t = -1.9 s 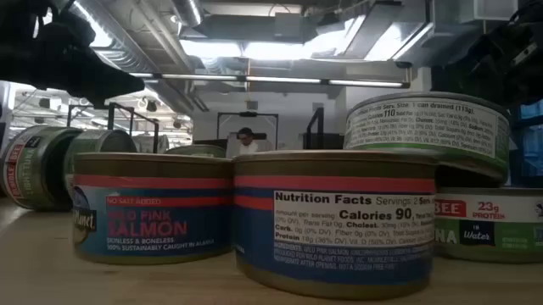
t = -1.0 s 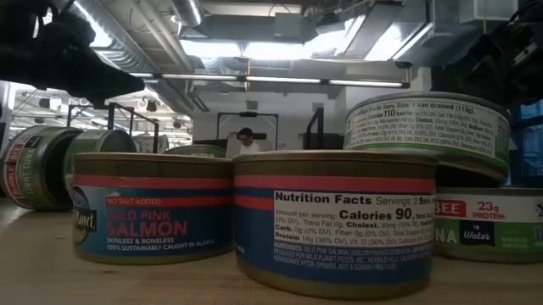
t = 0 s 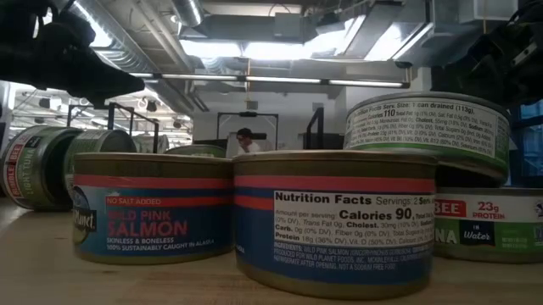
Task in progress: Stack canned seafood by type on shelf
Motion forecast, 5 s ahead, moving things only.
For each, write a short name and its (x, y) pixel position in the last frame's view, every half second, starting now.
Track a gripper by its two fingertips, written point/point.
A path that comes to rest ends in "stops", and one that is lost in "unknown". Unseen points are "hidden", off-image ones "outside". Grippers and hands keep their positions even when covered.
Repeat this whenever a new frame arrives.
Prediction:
robot's left gripper: (145, 86)/(143, 84) (145, 86)/(143, 84) (145, 86)/(143, 83) (148, 52)/(147, 47) (166, 57)/(165, 52) (194, 51)/(194, 46) (227, 60)/(228, 56) (238, 73)/(240, 69) stops
robot's right gripper: (431, 98)/(431, 98) (429, 90)/(429, 90) (426, 81)/(420, 95) (425, 66)/(416, 88) (406, 79)/(399, 94) (385, 88)/(381, 100) (366, 119)/(352, 118) (333, 125)/(319, 120) (312, 168)/(296, 156) (321, 193)/(306, 181) (316, 189)/(309, 183)

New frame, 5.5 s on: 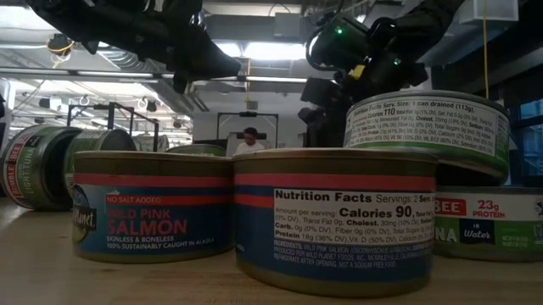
red seafood can: hidden hidden hidden hidden hidden hidden hidden (265, 137) (277, 141) (279, 151) hidden
robot's left gripper: (239, 72)/(241, 68) (239, 72)/(241, 68) (239, 73)/(240, 69) (239, 73)/(240, 69) (240, 67)/(241, 63) (246, 37)/(248, 28) (244, 49)/(247, 40) stops
robot's right gripper: (308, 184)/(302, 179) (310, 185)/(304, 180) (312, 203)/(306, 197) (304, 197)/(304, 197) (292, 185)/(292, 185) (286, 169)/(286, 169) (270, 142)/(270, 142) (270, 125)/(270, 125) (278, 130)/(278, 130) (279, 143)/(279, 143) (282, 152)/(282, 152)

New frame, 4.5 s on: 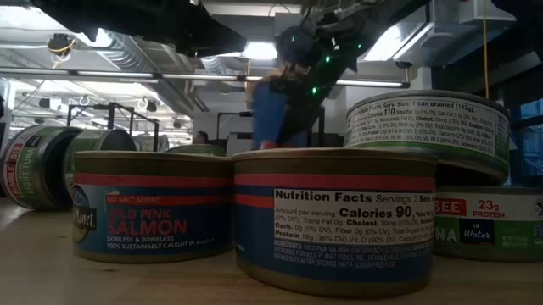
robot's left gripper: (245, 47)/(247, 42) (244, 48)/(247, 42) (244, 48)/(247, 42) (244, 48)/(247, 42) (244, 47)/(247, 42) (244, 49)/(247, 41) (244, 49)/(247, 39) (274, 48)/(280, 30) (346, 94)/(360, 73) (352, 160)/(372, 139) (349, 193)/(372, 173)
robot's right gripper: (279, 143)/(279, 143) (282, 152)/(282, 152) (282, 153)/(282, 152) (282, 154)/(283, 152) (276, 136)/(277, 133) (296, 95)/(294, 95) (368, 55)/(360, 62) (428, 128)/(422, 132) (436, 162)/(432, 164) (425, 169)/(424, 175) (420, 178)/(421, 183)

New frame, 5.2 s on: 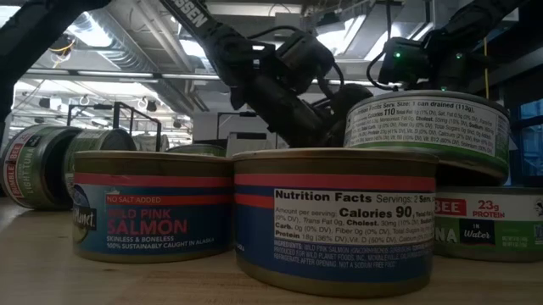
robot's left gripper: (351, 196)/(371, 178) (359, 197)/(372, 186) (362, 192)/(367, 188) (364, 190)/(365, 190) (364, 191)/(364, 191) (363, 192)/(363, 192) (363, 192)/(363, 192) (362, 193)/(362, 193) (355, 203)/(355, 203) (353, 204)/(353, 204) (356, 197)/(356, 197)
robot's right gripper: (418, 177)/(419, 183) (418, 178)/(418, 183) (417, 179)/(419, 183) (415, 180)/(418, 184) (411, 182)/(420, 187) (423, 172)/(431, 185) (441, 164)/(452, 180) (432, 166)/(433, 181) (459, 180)/(442, 187) (416, 172)/(405, 175) (418, 167)/(405, 169)

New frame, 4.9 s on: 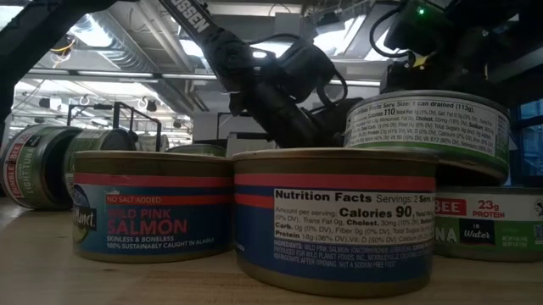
robot's left gripper: (356, 198)/(356, 198) (358, 189)/(358, 189) (356, 184)/(356, 184) (355, 183)/(355, 183) (314, 132)/(314, 132) (300, 123)/(300, 123) (299, 123)/(299, 123) (320, 134)/(320, 134) (325, 147)/(325, 147) (325, 137)/(325, 137) (284, 74)/(284, 74)
robot's right gripper: (415, 171)/(403, 173) (409, 130)/(394, 134) (398, 112)/(377, 116) (401, 117)/(373, 111) (398, 121)/(371, 113) (394, 154)/(367, 145) (381, 150)/(355, 139) (379, 153)/(353, 142) (381, 165)/(355, 155) (382, 167)/(355, 157) (373, 162)/(354, 154)

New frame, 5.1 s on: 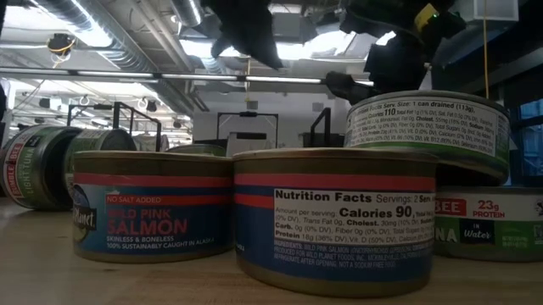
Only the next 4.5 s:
green tuna can: hidden (282, 101) (263, 123) (244, 148) (241, 151) (241, 152) (243, 156) hidden hidden hidden
robot's left gripper: (279, 67)/(279, 67) (257, 32)/(257, 32) (251, 33)/(251, 33) (247, 41)/(247, 41) (246, 41)/(246, 41) (246, 41)/(246, 41) (232, 53)/(232, 53) (232, 89)/(232, 89) (228, 126)/(228, 126) (227, 136)/(227, 136)
robot's right gripper: (371, 159)/(351, 151) (299, 94)/(290, 84) (261, 100)/(259, 89) (255, 146)/(254, 134) (253, 151)/(252, 140) (254, 152)/(253, 141) (255, 160)/(254, 140) (260, 159)/(260, 139) stops

